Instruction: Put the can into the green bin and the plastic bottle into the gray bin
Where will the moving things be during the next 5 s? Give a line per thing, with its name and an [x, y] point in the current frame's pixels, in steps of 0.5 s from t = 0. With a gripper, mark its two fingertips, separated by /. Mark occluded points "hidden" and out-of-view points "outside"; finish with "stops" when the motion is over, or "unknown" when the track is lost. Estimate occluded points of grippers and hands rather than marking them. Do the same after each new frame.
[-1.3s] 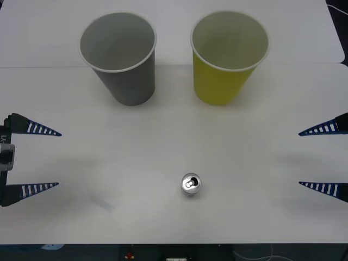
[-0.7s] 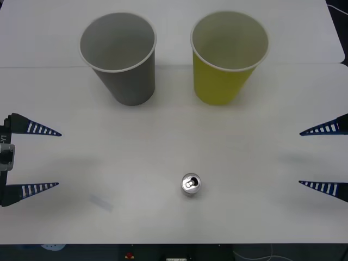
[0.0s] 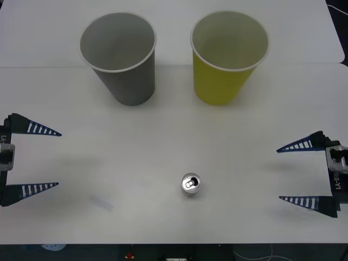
black and green drink can: [191, 184] [191, 184] [191, 184] [191, 184] [191, 184] [192, 184] [194, 184] [198, 175] [206, 161] [236, 135] [256, 101]
robot's right gripper: [282, 198]/[279, 156] [258, 200]/[255, 160] [231, 204]/[231, 166] [205, 206]/[206, 169] [186, 209]/[188, 172] [185, 199]/[186, 180] [186, 190]/[186, 188] [187, 184]/[187, 182] [194, 162]/[194, 160] [226, 135]/[227, 134] [256, 107]/[256, 107]

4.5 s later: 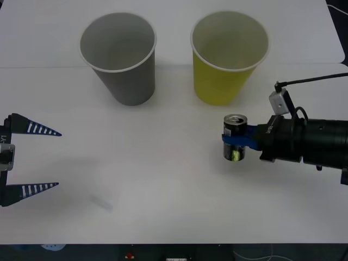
black and green drink can: [235, 138] [254, 103] [274, 69] [290, 37] [266, 29] [241, 20] hidden hidden hidden [220, 77] [220, 77]
robot's right gripper: [224, 136]/[225, 135] [253, 109]/[254, 109] [279, 74]/[280, 73] [275, 38]/[276, 38] [246, 21]/[247, 20] [230, 17]/[231, 17] [223, 21]/[239, 10] [225, 23]/[248, 6] [242, 39]/[259, 17] [267, 83]/[274, 50] [292, 129]/[292, 89]

